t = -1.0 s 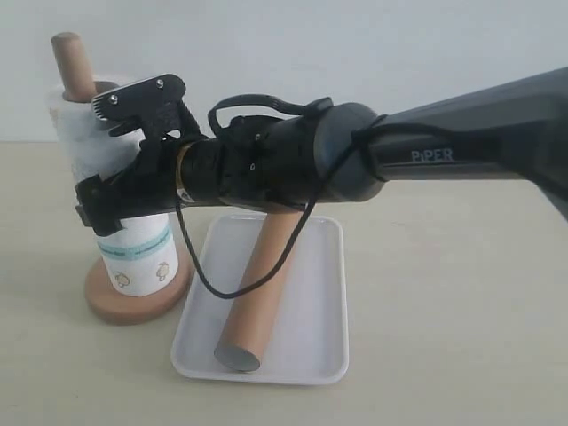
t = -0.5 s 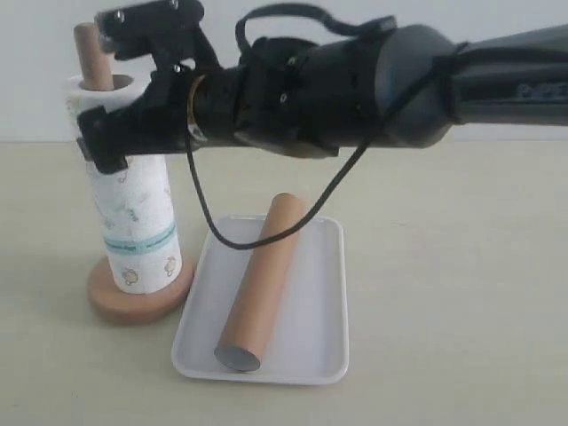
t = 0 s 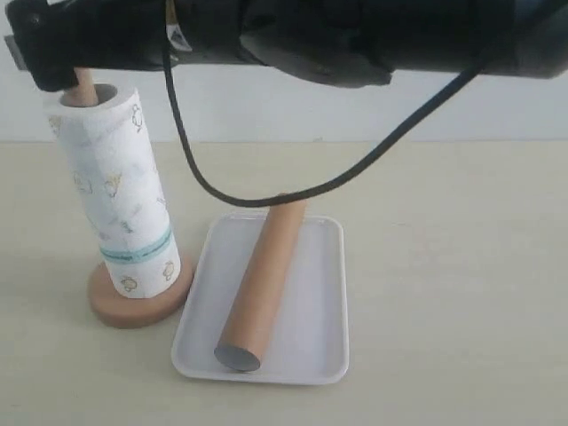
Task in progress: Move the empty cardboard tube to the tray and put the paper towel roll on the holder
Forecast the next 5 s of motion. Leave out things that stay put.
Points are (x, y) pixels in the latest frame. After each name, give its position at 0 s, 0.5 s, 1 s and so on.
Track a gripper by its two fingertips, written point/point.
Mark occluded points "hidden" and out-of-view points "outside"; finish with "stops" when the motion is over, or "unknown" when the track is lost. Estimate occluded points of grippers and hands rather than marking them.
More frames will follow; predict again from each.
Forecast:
robot's right gripper: (23, 39)/(141, 7) outside outside outside (442, 24)/(443, 24) (441, 25)/(442, 25) (408, 104)/(408, 104) (410, 382)/(411, 381) (552, 278)/(552, 278) outside outside

